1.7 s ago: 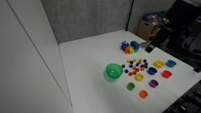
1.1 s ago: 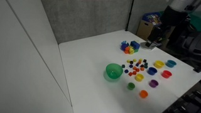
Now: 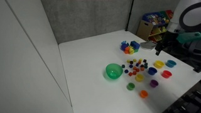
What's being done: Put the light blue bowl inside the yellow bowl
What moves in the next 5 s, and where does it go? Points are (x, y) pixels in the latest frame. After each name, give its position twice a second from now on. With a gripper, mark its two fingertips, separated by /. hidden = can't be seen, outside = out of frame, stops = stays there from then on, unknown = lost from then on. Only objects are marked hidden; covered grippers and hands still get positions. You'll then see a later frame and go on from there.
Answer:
gripper: (168, 53)/(158, 55) (168, 53)/(158, 55) (172, 51)/(162, 52) (177, 54)/(165, 54) (180, 58)/(169, 57) (185, 60)/(173, 58) (185, 62)/(174, 60) (184, 64)/(173, 63) (180, 65)/(174, 64) (177, 64)/(175, 64) (177, 61)/(175, 61)

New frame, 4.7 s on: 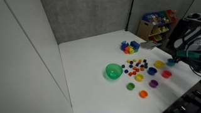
light blue bowl: (171, 62) (169, 58) (163, 58) (159, 60) (159, 60) (160, 60) (161, 60) (161, 61) (160, 64) stops
gripper: (177, 63)/(176, 63) (175, 59)/(174, 59) (169, 59)/(167, 59) (164, 61)/(163, 61) (164, 61)/(163, 61) (166, 61)/(165, 61) (167, 62)/(166, 61) (167, 62)/(165, 61) (170, 62)/(163, 60) (171, 60)/(161, 59) (170, 55)/(159, 55)

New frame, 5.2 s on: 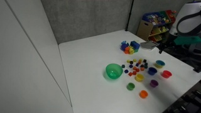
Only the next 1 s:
gripper: (172, 52)/(161, 53) (183, 42)/(171, 44) outside/(190, 32)

